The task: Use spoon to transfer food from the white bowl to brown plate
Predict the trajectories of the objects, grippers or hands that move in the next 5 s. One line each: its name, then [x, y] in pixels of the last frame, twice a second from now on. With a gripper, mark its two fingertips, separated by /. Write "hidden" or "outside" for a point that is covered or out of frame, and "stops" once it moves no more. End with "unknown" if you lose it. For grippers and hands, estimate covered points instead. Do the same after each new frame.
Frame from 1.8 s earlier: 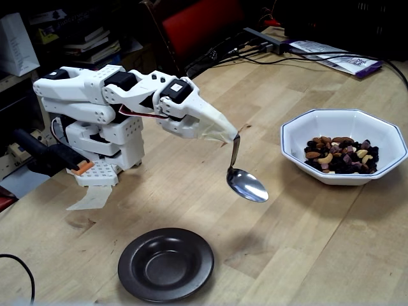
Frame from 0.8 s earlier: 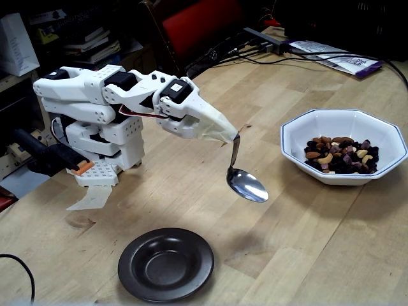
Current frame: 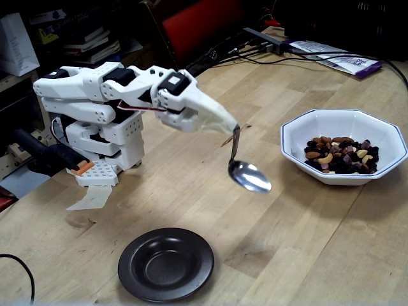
bent metal spoon: [245, 168] [251, 111] [269, 76] [279, 69] [281, 85] [282, 100] [289, 115] [297, 125] [301, 133] [305, 145] [315, 147]
purple dried fruit cube: [324, 166] [324, 166] [324, 166] [324, 166] [324, 166] [324, 166] [324, 166] [324, 166] [324, 166] [326, 166] [333, 165]
gripper: [232, 121]/[231, 120] [228, 58]/[228, 57] [244, 16]/[244, 15] [271, 14]/[271, 13] [286, 33]/[286, 32] [290, 49]/[290, 48] [301, 68]/[302, 67] [317, 81]/[317, 80] [318, 90]/[319, 90] [317, 114]/[318, 113] [331, 115]/[332, 114]

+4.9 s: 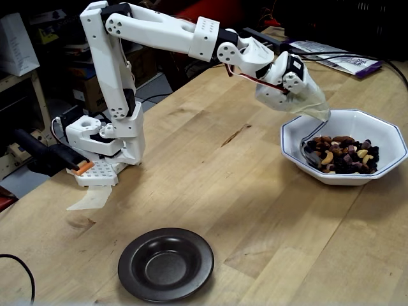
bent metal spoon: [312, 149] [327, 143] [331, 150] [331, 150] [334, 153] [332, 154] [333, 152] [340, 142] [347, 131] [345, 135] [339, 141]
cashew: [328, 158] [339, 151] [339, 154] [339, 154] [344, 156] [345, 157] [346, 155] [354, 144] [363, 133] [365, 137] [361, 143]
purple dried fruit cube: [330, 167] [343, 157] [342, 163] [342, 163] [345, 164] [344, 164] [344, 162] [352, 151] [360, 140] [362, 144] [357, 150]
dark dried berry: [339, 166] [346, 164] [350, 167] [350, 167] [353, 167] [353, 166] [354, 164] [362, 152] [370, 140] [372, 145] [367, 151]
gripper: [327, 117]/[328, 117] [344, 101]/[345, 100] [343, 119]/[344, 119] [343, 119]/[344, 119] [339, 126]/[339, 125] [333, 121]/[333, 121] [335, 109]/[336, 109] [338, 97]/[338, 97] [339, 88]/[339, 87] [340, 97]/[340, 96] [325, 93]/[325, 92]

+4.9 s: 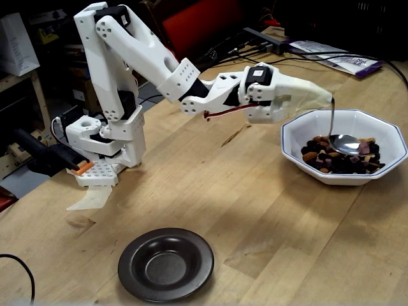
bent metal spoon: [344, 138] [320, 149] [289, 168] [252, 188] [233, 198] [219, 206] [203, 222] [186, 244] [180, 246] [180, 246] [178, 254]
cashew: [367, 140] [339, 153] [304, 172] [266, 194] [247, 205] [233, 214] [216, 231] [197, 254] [191, 257] [191, 257] [189, 263]
purple dried fruit cube: [363, 148] [333, 160] [299, 180] [259, 200] [239, 211] [224, 219] [206, 236] [186, 258] [181, 261] [181, 261] [178, 266]
dark dried berry: [374, 149] [343, 162] [308, 182] [269, 205] [248, 217] [233, 226] [214, 244] [193, 268] [187, 271] [187, 271] [185, 277]
gripper: [331, 88]/[331, 87] [298, 95]/[298, 95] [264, 112]/[264, 111] [231, 128]/[230, 127] [203, 137]/[202, 136] [198, 139]/[198, 138] [190, 174]/[189, 173] [174, 188]/[173, 187] [166, 191]/[166, 190] [166, 191]/[166, 190] [168, 203]/[167, 202]

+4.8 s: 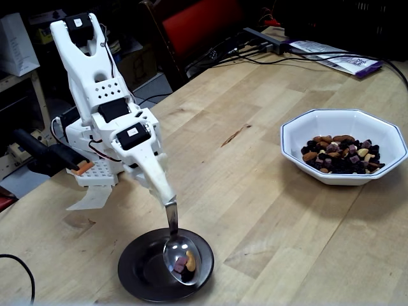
bent metal spoon: [180, 252] [177, 256] [177, 257] [172, 247] [168, 240] [164, 238] [164, 238] [164, 238] [164, 231] [166, 224] [173, 214]
cashew: [191, 261] [187, 266] [187, 266] [182, 258] [180, 258] [184, 271] [185, 271] [185, 267] stops
purple dried fruit cube: [180, 264] [177, 268] [177, 269] [172, 260] [170, 257] [171, 263] [173, 267] [175, 272] stops
dark dried berry: [187, 275] [183, 280] [183, 281] [178, 271] [174, 268] [172, 275] [171, 277] stops
gripper: [167, 195]/[166, 194] [167, 205]/[166, 204] [167, 205]/[166, 204] [165, 202]/[164, 201] [157, 185]/[156, 185] [157, 194]/[156, 193] [157, 194]/[156, 193] [157, 194]/[156, 193] [153, 176]/[153, 175] [154, 175]/[153, 175] [154, 172]/[153, 172]

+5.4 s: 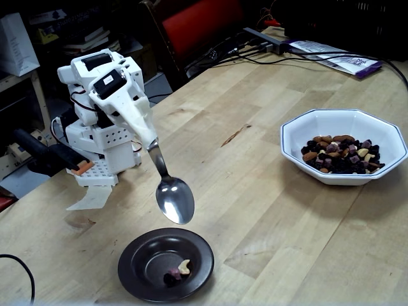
bent metal spoon: [171, 193] [170, 197] [170, 202] [171, 205] [183, 200] [203, 184] [202, 207] [223, 191] [230, 180] [237, 170] [245, 163]
gripper: [147, 140]/[146, 139] [149, 151]/[148, 150] [150, 160]/[150, 160] [155, 162]/[154, 162] [185, 145]/[184, 145] [200, 128]/[200, 127] [205, 155]/[204, 155] [222, 142]/[222, 141] [222, 126]/[222, 125] [232, 113]/[232, 112] [237, 107]/[236, 107]

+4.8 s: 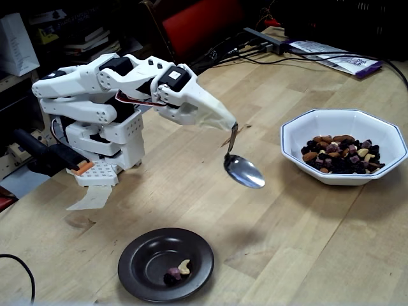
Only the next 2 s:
bent metal spoon: [241, 164] [250, 161] [244, 173] stops
gripper: [235, 115]/[235, 114] [230, 120]/[230, 119] [228, 133]/[228, 132] stops

